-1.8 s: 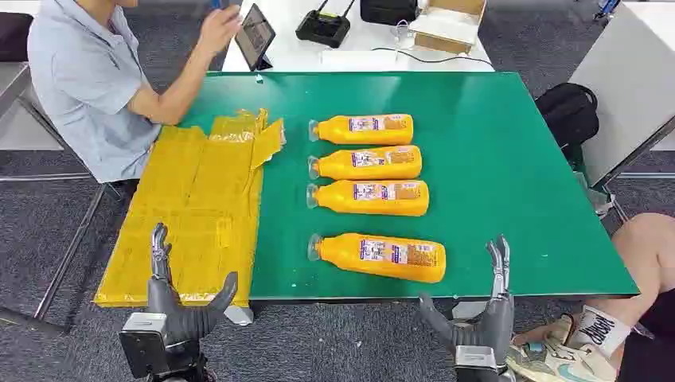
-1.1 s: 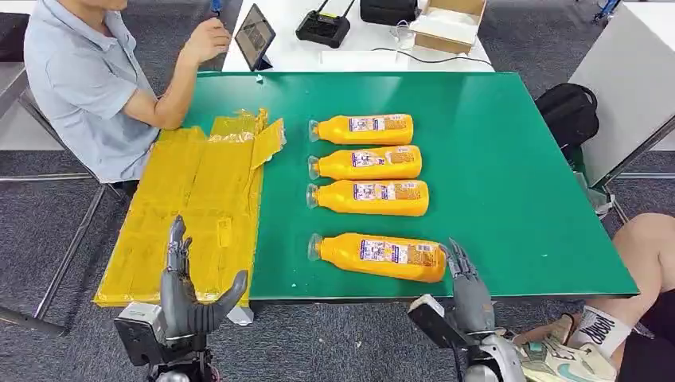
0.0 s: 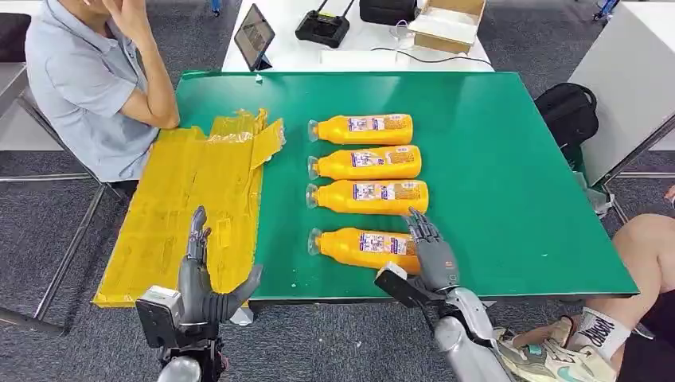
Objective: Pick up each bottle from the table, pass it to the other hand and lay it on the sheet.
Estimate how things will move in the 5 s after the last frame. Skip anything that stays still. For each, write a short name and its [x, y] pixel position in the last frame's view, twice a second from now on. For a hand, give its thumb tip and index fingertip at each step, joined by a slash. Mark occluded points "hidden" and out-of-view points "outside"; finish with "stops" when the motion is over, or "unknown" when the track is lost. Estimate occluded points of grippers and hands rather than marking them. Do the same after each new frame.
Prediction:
orange detergent bottle: [380, 249] [377, 241] [374, 226] [375, 225] [373, 224] [382, 209] [336, 213] [290, 217] [261, 227] [242, 242] [227, 254]
left robot hand: [259, 266]/[201, 207] [267, 271]/[219, 208] [273, 279]/[230, 211] [272, 279]/[229, 212] [264, 273]/[218, 211] [256, 267]/[214, 213] [266, 275]/[219, 213] [275, 283]/[225, 213] [277, 283]/[229, 211] [274, 278]/[233, 208] [271, 273]/[239, 207]
right robot hand: [387, 269]/[404, 212] [380, 260]/[401, 210] [382, 247]/[393, 212] [384, 247]/[395, 213] [387, 253]/[393, 216] [387, 247]/[409, 203] [346, 250]/[360, 203] [304, 254]/[312, 204] [282, 263]/[281, 211] [272, 276]/[263, 222] [264, 287]/[249, 230]
human hand on the left: [108, 3]/[122, 0] [123, 2]/[135, 0] [133, 5]/[141, 0] [128, 5]/[137, 0] [149, 12]/[155, 8] [206, 43]/[214, 47] [206, 49]/[215, 55] [207, 56]/[217, 63] stops

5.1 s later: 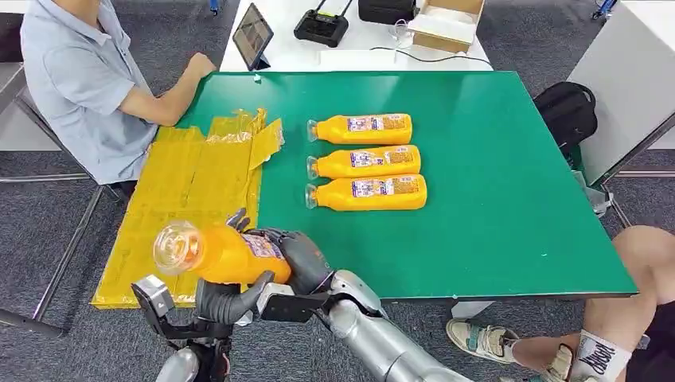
orange detergent bottle: [227, 254] [226, 246] [185, 241] [163, 229] [160, 217] [181, 218] [194, 221] stops
orange detergent bottle: [369, 193] [369, 193] [369, 193] [369, 193] [369, 193] [369, 193] [369, 193] [371, 193] [373, 214] [375, 233] [376, 236]
left robot hand: [270, 272]/[243, 209] [260, 263]/[241, 220] [223, 253]/[193, 223] [188, 243]/[170, 208] [176, 236]/[171, 195] [191, 241]/[197, 193] [199, 244]/[204, 188] [220, 223]/[218, 163] [215, 196]/[177, 127] [210, 193]/[148, 122] [215, 202]/[152, 135]
right robot hand: [264, 287]/[249, 230] [256, 305]/[256, 232] [309, 356]/[310, 275] [355, 361]/[356, 279] [359, 349]/[355, 275] [358, 338]/[349, 269] [359, 335]/[349, 266] [361, 321]/[348, 258] [360, 328]/[349, 257] [373, 299]/[374, 225] [389, 258]/[399, 191]
human hand on the left: [206, 58]/[215, 68] [205, 58]/[214, 68] [205, 57]/[215, 67] [205, 58]/[216, 67] [205, 57]/[215, 67] [201, 44]/[213, 53] [215, 32]/[226, 44] [287, 130]/[297, 149] [316, 190]/[326, 213] [319, 212]/[329, 233] [296, 206]/[305, 224]

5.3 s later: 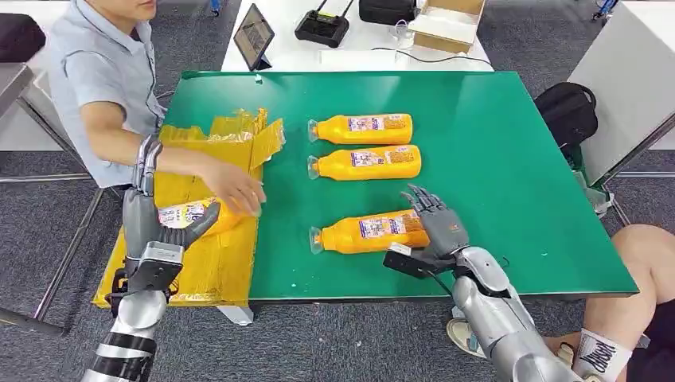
orange detergent bottle: [191, 217] [191, 209] [193, 128] [201, 124] [208, 120] stops
orange detergent bottle: [374, 232] [376, 231] [376, 230] [376, 227] [377, 224] [378, 222] [379, 216] [381, 211] [326, 219] [267, 241] [249, 250]
left robot hand: [217, 204]/[154, 135] [220, 204]/[156, 133] [221, 205]/[158, 134] [222, 204]/[159, 132] [222, 203]/[160, 129] [223, 209]/[157, 146] [246, 243]/[192, 176] [269, 278]/[226, 207] [287, 285]/[248, 216] [291, 278]/[254, 207] [289, 273]/[251, 196]
right robot hand: [391, 253]/[402, 192] [380, 251]/[389, 202] [377, 249]/[388, 199] [383, 245]/[394, 202] [390, 242]/[399, 205] [399, 251]/[404, 212] [394, 250]/[406, 208] [389, 248]/[409, 203] [342, 256]/[354, 205] [301, 280]/[297, 220] [290, 292]/[281, 230]
human hand on the left: [256, 186]/[265, 201] [196, 194]/[205, 210] [198, 110]/[210, 128] [202, 134]/[212, 148] [206, 158]/[214, 168] [207, 166]/[213, 174] stops

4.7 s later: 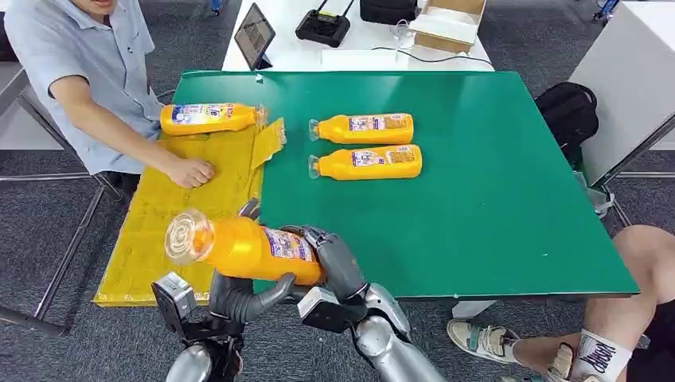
orange detergent bottle: [250, 250] [249, 249] [262, 251] [254, 244] [205, 217] [186, 208] [192, 215] [197, 222] [223, 224] stops
orange detergent bottle: [368, 163] [368, 163] [368, 163] [368, 163] [368, 163] [368, 163] [368, 163] [368, 163] [368, 163] [368, 163] [374, 199]
left robot hand: [291, 275]/[255, 201] [288, 271]/[248, 193] [294, 272]/[257, 214] [282, 260]/[241, 217] [233, 232]/[188, 199] [211, 225]/[176, 192] [211, 234]/[197, 195] [211, 243]/[218, 198] [249, 247]/[252, 189] [265, 221]/[251, 155] [233, 196]/[189, 130]
right robot hand: [292, 290]/[282, 228] [288, 293]/[280, 231] [284, 297]/[270, 220] [273, 293]/[284, 219] [299, 327]/[304, 245] [324, 345]/[321, 259] [341, 344]/[336, 261] [359, 344]/[351, 263] [359, 337]/[349, 257] [356, 342]/[349, 265] [352, 355]/[350, 273]
human hand on the left: [207, 165]/[213, 173] [207, 165]/[213, 173] [207, 165]/[213, 173] [207, 165]/[213, 173] [203, 160]/[209, 167] [190, 154]/[196, 160] [173, 147]/[179, 154] [156, 141]/[161, 149] [156, 141]/[161, 149] [266, 144]/[274, 156] [319, 186]/[326, 205]

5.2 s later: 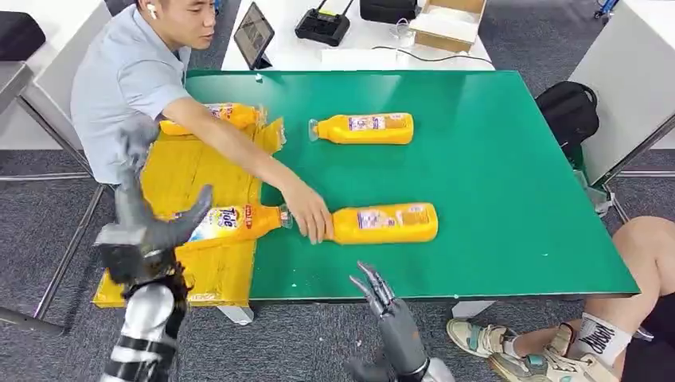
orange detergent bottle: [223, 225] [217, 223] [199, 192] [185, 150] stops
orange detergent bottle: [378, 224] [377, 238] [377, 238] [377, 238] [373, 234] [365, 225] [359, 225] [359, 220] [363, 209] [353, 199] [326, 196]
left robot hand: [208, 187]/[148, 122] [191, 223]/[95, 187] [191, 227]/[84, 189] [196, 224]/[90, 185] [208, 217]/[111, 174] [231, 202]/[147, 149] [236, 194]/[151, 139] [237, 194]/[154, 141] [234, 196]/[156, 144] [251, 218]/[188, 162] [281, 250]/[240, 188]
right robot hand: [349, 363]/[351, 276] [388, 314]/[408, 245] [421, 280]/[436, 220] [421, 271]/[435, 213] [409, 257]/[425, 206] [382, 236]/[402, 189] [367, 234]/[379, 190] [363, 231]/[376, 193] [370, 226]/[382, 196] [369, 224]/[379, 185] [350, 230]/[357, 180]
human hand on the left: [325, 213]/[331, 236] [287, 215]/[292, 234] [215, 180]/[221, 193] [167, 114]/[172, 127] [129, 94]/[135, 108] [151, 130]/[156, 136] [145, 142]/[153, 150] [145, 143]/[153, 151] [145, 142]/[153, 150] [145, 142]/[153, 150] outside
human hand on the right: outside outside [665, 180]/[649, 168] [653, 194]/[632, 182] [638, 210]/[617, 197] [638, 231]/[613, 218] [632, 233]/[612, 221] [633, 227]/[616, 213] [641, 226]/[623, 210] outside outside

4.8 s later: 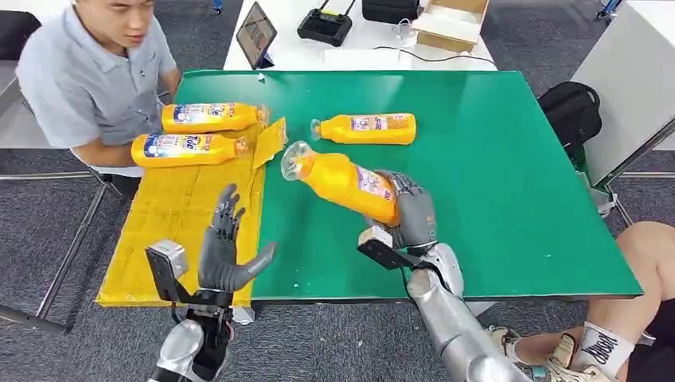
orange detergent bottle: [346, 185] [295, 213] [249, 236] [243, 241] [245, 237] [219, 218] [194, 203] [197, 210] [200, 218] [205, 222] [209, 224]
left robot hand: [274, 245]/[232, 185] [291, 259]/[251, 193] [300, 267]/[264, 197] [288, 259]/[265, 197] [284, 255]/[261, 208] [256, 237]/[220, 204] [227, 222]/[184, 197] [220, 231]/[195, 197] [214, 239]/[205, 197] [217, 246]/[218, 194] [231, 248]/[230, 188]
right robot hand: [366, 218]/[377, 171] [325, 247]/[327, 193] [290, 272]/[282, 212] [283, 279]/[272, 218] [282, 286]/[265, 214] [300, 307]/[290, 227] [321, 328]/[318, 244] [336, 332]/[333, 251] [352, 336]/[348, 259] [360, 335]/[355, 261] [362, 327]/[355, 257]

